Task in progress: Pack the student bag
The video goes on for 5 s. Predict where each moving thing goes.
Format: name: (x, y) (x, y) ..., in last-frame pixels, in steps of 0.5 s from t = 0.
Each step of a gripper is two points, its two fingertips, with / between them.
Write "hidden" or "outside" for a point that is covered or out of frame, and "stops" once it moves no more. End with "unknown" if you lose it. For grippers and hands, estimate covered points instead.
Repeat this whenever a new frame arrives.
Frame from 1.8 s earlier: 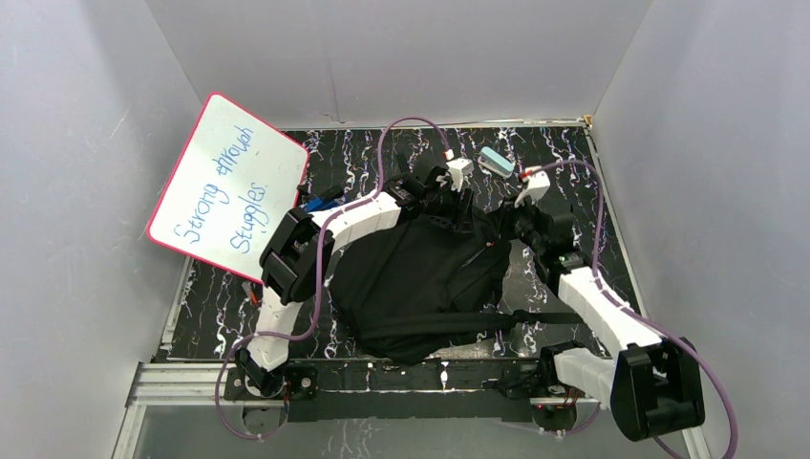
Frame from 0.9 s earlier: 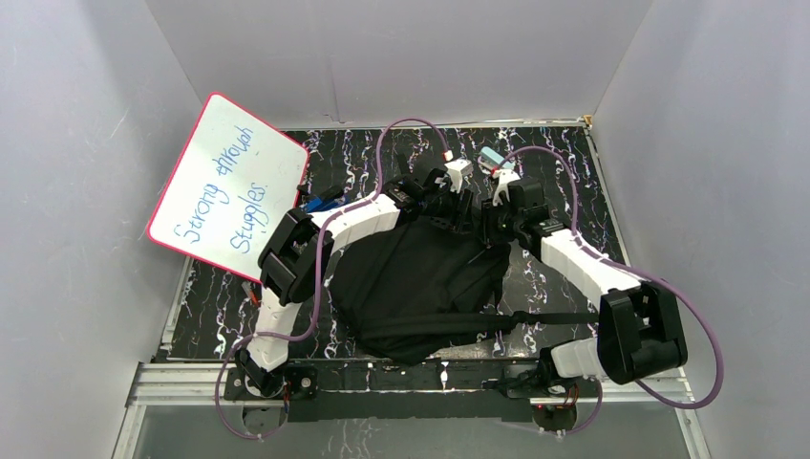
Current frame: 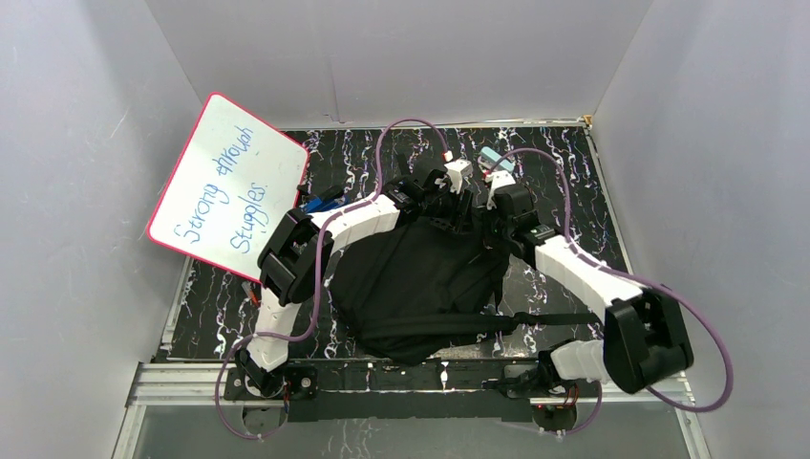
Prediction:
left gripper: (466, 227)/(458, 229) (465, 227)/(457, 229) (464, 227)/(457, 229) (464, 227)/(457, 229) (464, 227)/(457, 229) (465, 228)/(458, 231) (466, 229)/(458, 232) (465, 229)/(457, 232) (464, 229)/(456, 231) (448, 218)/(440, 222) (407, 200)/(395, 204)
right gripper: (483, 242)/(489, 238) (485, 243)/(490, 239) (484, 243)/(489, 240) (480, 245)/(485, 241) (480, 245)/(485, 241) (485, 242)/(490, 238) (487, 242)/(492, 239) (480, 254)/(485, 250) (460, 271)/(465, 267) (447, 276)/(452, 269) (434, 278)/(439, 267)

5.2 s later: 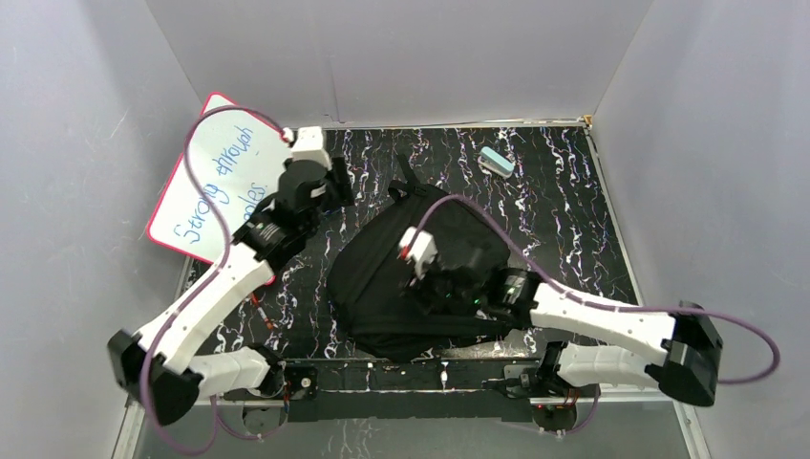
black backpack: (416, 273) (416, 270) (416, 270) (416, 270) (424, 254) (379, 237) (399, 216) (436, 190) (451, 220) (460, 237) (461, 238)
left gripper: (347, 190)/(332, 193) (299, 174)/(273, 179) (299, 175)/(273, 180) (299, 175)/(273, 180) (300, 177)/(275, 182) (277, 180)/(253, 188) (277, 179)/(253, 188) (287, 177)/(263, 185) (310, 181)/(287, 186) (326, 183)/(303, 188) (329, 184)/(306, 189)
right gripper: (408, 297)/(415, 287) (350, 350)/(352, 338) (337, 355)/(340, 344) (332, 359)/(337, 348) (360, 332)/(365, 323) (306, 215)/(311, 207) (370, 204)/(374, 196) (474, 203)/(477, 194) (509, 251)/(513, 242) (533, 237)/(538, 224) (544, 231)/(549, 221)

